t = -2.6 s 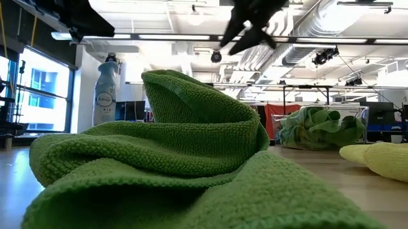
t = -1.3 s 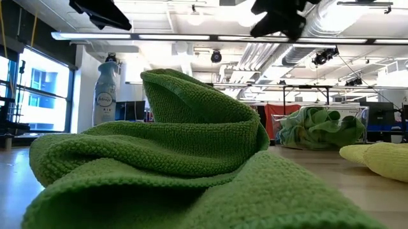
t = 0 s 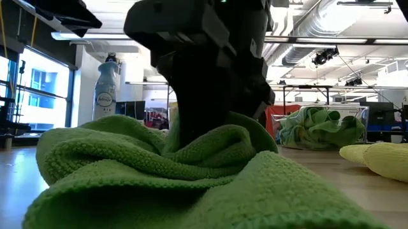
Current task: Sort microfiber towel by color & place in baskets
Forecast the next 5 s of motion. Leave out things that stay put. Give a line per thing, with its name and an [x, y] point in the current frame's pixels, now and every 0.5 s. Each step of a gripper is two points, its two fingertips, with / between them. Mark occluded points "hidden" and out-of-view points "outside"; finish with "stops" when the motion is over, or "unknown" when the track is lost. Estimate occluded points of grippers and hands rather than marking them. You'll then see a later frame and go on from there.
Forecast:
green microfiber towel: [185, 178] [193, 155] [226, 107] [280, 68] [308, 87] [308, 116] [308, 123] [307, 122] [307, 114] [307, 118] [307, 123]
robot's left gripper: [100, 25]/[95, 21] [96, 26]/[91, 22] [98, 28]/[94, 23] [111, 27]/[109, 24] [114, 34]/[115, 32] [114, 35]/[115, 32] [114, 35]/[115, 32] [114, 35]/[115, 33] [114, 36]/[115, 33] stops
robot's right gripper: [196, 172]/[218, 170] [211, 177]/[213, 177] [225, 75]/[226, 75] [287, 32]/[287, 32] [315, 60]/[315, 60] [316, 112]/[316, 112] [317, 132]/[319, 132] [312, 127]/[321, 126] [306, 97]/[316, 97] [301, 116]/[310, 115] [302, 139]/[310, 136]

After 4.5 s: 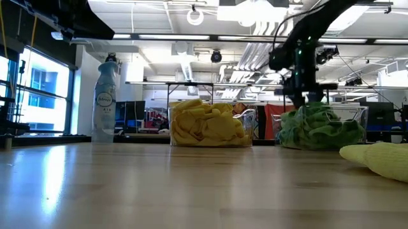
yellow microfiber towel: [390, 160] [390, 160] [390, 160] [390, 160] [390, 160] [390, 160] [391, 160] [384, 161] [363, 157] [347, 155] [343, 154]
robot's left gripper: [114, 36]/[115, 34] [113, 39]/[114, 36] [112, 40]/[113, 37] [112, 40]/[113, 38] [112, 39]/[112, 37] [111, 38]/[111, 36] [110, 37]/[108, 34] [110, 36]/[108, 34] [98, 12]/[96, 10] [102, 33]/[102, 33] [94, 37]/[94, 37]
robot's right gripper: [301, 116]/[310, 115] [302, 139]/[310, 136] [302, 107]/[311, 106] [308, 95]/[318, 95] [310, 84]/[322, 86] [370, 69]/[393, 72] outside outside [359, 160]/[360, 159] [327, 155]/[327, 155] [326, 155]/[326, 155]

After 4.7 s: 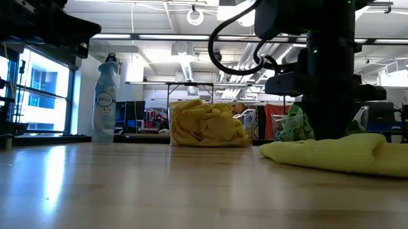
yellow microfiber towel: [344, 155] [342, 154] [293, 139] [253, 76] [228, 81] [233, 102] [234, 109] [234, 116] stops
robot's left gripper: [101, 29]/[101, 29] [99, 40]/[99, 40] [103, 51]/[103, 51] stops
robot's right gripper: [325, 155]/[325, 155] [324, 154]/[324, 154] [282, 123]/[282, 123] [254, 58]/[255, 58] [232, 63]/[232, 63] [238, 90]/[238, 90] [238, 99]/[238, 99] [236, 118]/[236, 118] [235, 129]/[236, 129] [234, 106]/[238, 106] [216, 106]/[221, 107]

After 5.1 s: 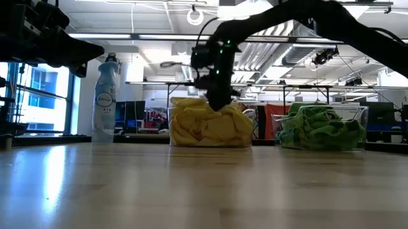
robot's right gripper: [214, 115]/[219, 115] [219, 121]/[224, 121] [195, 98]/[201, 100] [194, 127]/[200, 128] [192, 94]/[197, 96] [202, 106]/[208, 107] [203, 100]/[211, 102] [191, 77]/[197, 79] [170, 81]/[171, 81] [196, 66]/[196, 66] [265, 59]/[265, 59]

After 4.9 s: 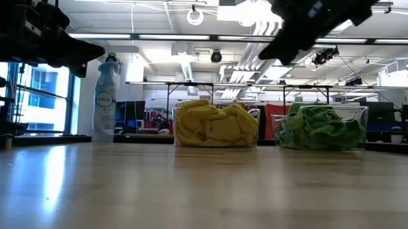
robot's right gripper: [255, 55]/[255, 55] [284, 53]/[284, 53] [305, 63]/[305, 63] [317, 50]/[317, 50] [324, 57]/[324, 57] [323, 65]/[323, 65] stops

